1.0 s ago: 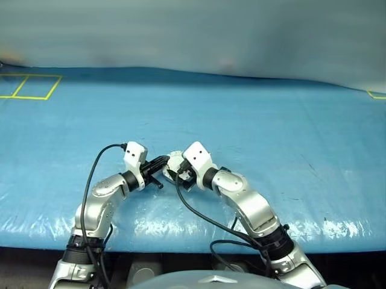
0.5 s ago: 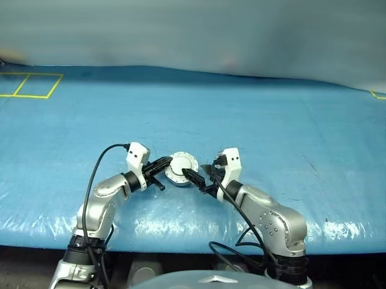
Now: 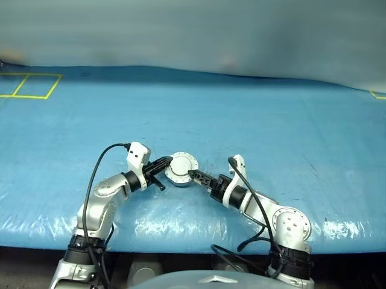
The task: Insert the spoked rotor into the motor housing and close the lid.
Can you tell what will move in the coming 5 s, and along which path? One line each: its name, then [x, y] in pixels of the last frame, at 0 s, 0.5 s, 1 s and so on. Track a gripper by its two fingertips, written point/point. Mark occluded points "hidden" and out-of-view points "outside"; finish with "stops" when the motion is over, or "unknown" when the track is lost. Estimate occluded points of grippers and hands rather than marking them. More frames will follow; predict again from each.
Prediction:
round silver motor housing with lid: [182, 169] [181, 170] [174, 169] [173, 159] [173, 135] [162, 134] [157, 144] [153, 146] [150, 118] [163, 114] [148, 126]
left gripper: [173, 158]/[169, 165] [173, 158]/[169, 165] [166, 158]/[163, 165] [160, 153]/[159, 161] [151, 143]/[150, 153] [149, 133]/[154, 151] [155, 132]/[156, 150] [153, 135]/[152, 151] [151, 108]/[152, 119] [165, 106]/[166, 116] [131, 144]/[150, 144]
right gripper: [188, 172]/[192, 178] [183, 171]/[188, 179] [178, 176]/[183, 184] [176, 166]/[181, 174] [176, 144]/[180, 153] [167, 144]/[171, 153] [162, 154]/[168, 163] [168, 157]/[172, 165] [182, 167]/[203, 151] [189, 168]/[211, 154] [183, 171]/[204, 157]

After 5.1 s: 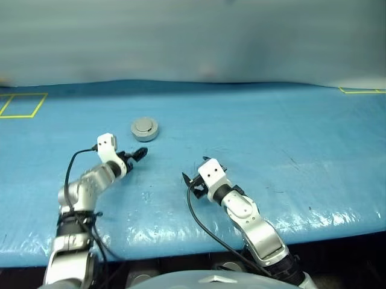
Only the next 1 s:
round silver motor housing with lid: [145, 129] [152, 125] [158, 121]
left gripper: [124, 152]/[147, 149] [134, 160]/[155, 166] [142, 160]/[164, 171]
right gripper: [182, 172]/[203, 157] [189, 172]/[210, 158] [194, 173]/[217, 160]

